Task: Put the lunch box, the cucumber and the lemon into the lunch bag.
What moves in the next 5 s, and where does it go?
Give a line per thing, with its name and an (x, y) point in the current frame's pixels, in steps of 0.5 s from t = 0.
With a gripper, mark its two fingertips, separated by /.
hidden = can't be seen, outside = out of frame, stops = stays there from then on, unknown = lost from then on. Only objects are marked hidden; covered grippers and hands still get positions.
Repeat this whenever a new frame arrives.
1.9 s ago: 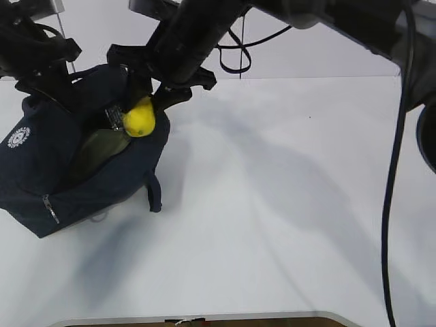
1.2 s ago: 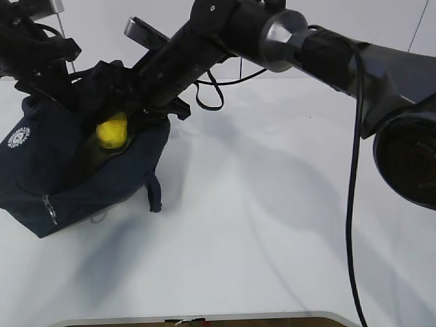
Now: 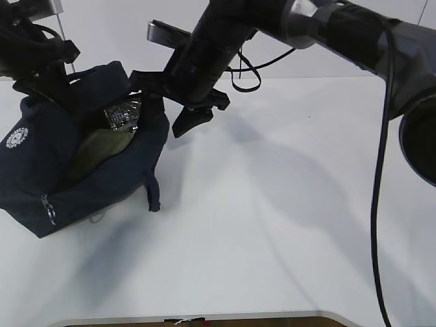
navy lunch bag: (80, 154) (80, 154) (80, 154) (80, 154) (80, 154) (79, 154) (92, 149) (143, 137) (197, 127) (219, 135) (223, 138)
green lunch box: (97, 155) (97, 155) (97, 155) (98, 155) (98, 155) (101, 155) (120, 147) (163, 138) (206, 128) (224, 129) (228, 129)
robot's left gripper: (72, 109)/(72, 109) (72, 109)/(72, 109) (74, 108)/(74, 108) (74, 108)/(74, 108) (74, 108)/(74, 108) (74, 108)/(74, 108) (92, 100)/(92, 100) (132, 81)/(132, 81) (180, 74)/(180, 74) (200, 103)/(200, 103) (195, 107)/(203, 98)
robot's right gripper: (142, 131)/(173, 134) (151, 132)/(182, 135) (147, 144)/(177, 149) (142, 149)/(173, 155) (141, 149)/(169, 154) (156, 152)/(157, 152) (181, 140)/(181, 140) (204, 100)/(205, 100) (247, 82)/(247, 82) (264, 76)/(265, 76) (257, 84)/(259, 82)

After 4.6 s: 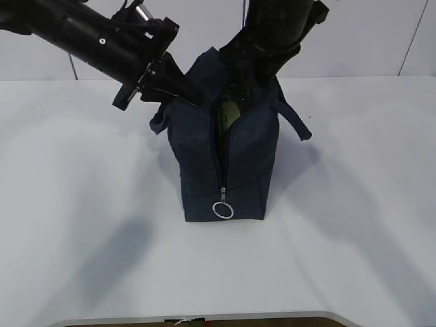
robot's left gripper: (200, 103)/(200, 103) (194, 110)/(205, 98) (170, 96)/(181, 81) (125, 64)/(139, 53) (13, 21)/(32, 19) outside outside outside outside outside outside
robot's right gripper: (262, 79)/(262, 79) (254, 84)/(260, 80) (247, 70)/(267, 61) outside outside (355, 58)/(380, 46) (314, 120)/(336, 106) (313, 150)/(334, 135) (275, 190)/(292, 172) (240, 219)/(255, 202) (240, 231)/(255, 216)

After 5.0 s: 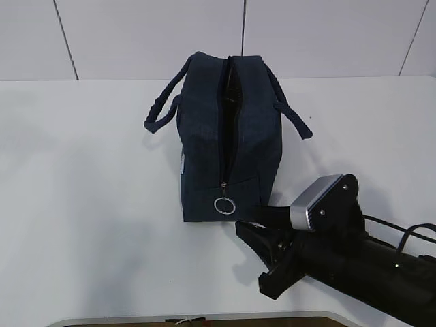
robot's right gripper: (240, 232)/(255, 217) (230, 210)/(245, 197) (230, 224)/(245, 210) (217, 219)/(232, 205) (211, 221)/(225, 207) (205, 214)/(219, 201) (202, 220)/(216, 207) (203, 219)/(218, 207) (206, 215)/(217, 205) (211, 211)/(218, 205) (216, 210)/(216, 210)

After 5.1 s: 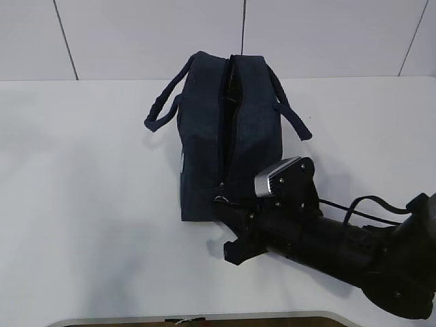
navy lunch bag: (228, 137) (228, 137) (232, 134) (233, 134) (227, 133) (218, 131) (212, 135) (206, 141) (202, 144) stops
robot's left gripper: outside outside outside outside outside outside (13, 87)/(30, 84) (78, 118)/(90, 119) (116, 137)/(132, 141) (127, 133)/(141, 138) (153, 140)/(166, 144)
robot's right gripper: (218, 211)/(218, 211) (222, 209)/(222, 209) (226, 192)/(227, 191) (251, 197)/(252, 197) (239, 150)/(240, 150) (224, 115)/(225, 115) (210, 118)/(211, 118) (195, 102)/(195, 102) (192, 104)/(192, 104) stops

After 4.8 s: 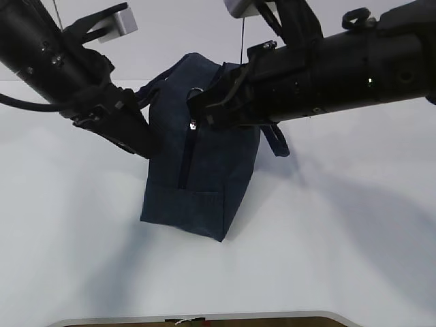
navy lunch bag: (202, 144) (200, 149) (198, 154) (196, 156) stops
robot's left gripper: (142, 145)/(155, 149) (157, 138)/(163, 141) (158, 146)/(158, 147) (154, 169)/(154, 169) (151, 172)/(151, 172) (150, 173)/(150, 173) (150, 174)/(150, 174) (149, 176)/(150, 176) stops
robot's right gripper: (192, 104)/(192, 104) (192, 104)/(192, 104) (191, 101)/(191, 101) (199, 77)/(199, 77) (196, 60)/(196, 60) (197, 52)/(197, 52) (203, 59)/(203, 59) (196, 46)/(196, 46) (208, 47)/(208, 47) stops

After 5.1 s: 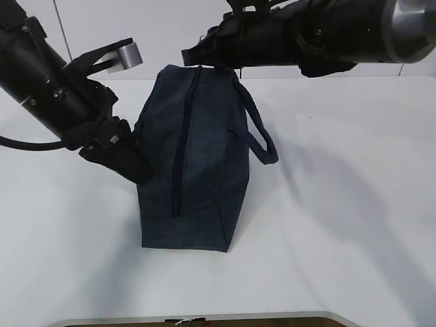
navy lunch bag: (193, 157) (192, 160) (192, 161) (190, 158) (184, 156) (182, 155) (182, 155) (182, 155) (181, 156) stops
robot's left gripper: (148, 178)/(149, 178) (148, 179)/(148, 179) (144, 178)/(146, 178) (134, 122)/(149, 120) (119, 95)/(143, 90) (110, 82)/(135, 77) (134, 74)/(154, 72) (151, 80)/(170, 78) (161, 91)/(179, 88) (170, 96)/(183, 94) (175, 98)/(175, 98)
robot's right gripper: (205, 47)/(205, 47) (217, 57)/(218, 57) (212, 61)/(212, 61) (211, 56)/(211, 56) (211, 55)/(212, 55) (211, 55)/(212, 55) (211, 56)/(211, 55) (211, 56)/(211, 55) (211, 56)/(211, 55) (211, 56)/(211, 55) (217, 52)/(218, 52)

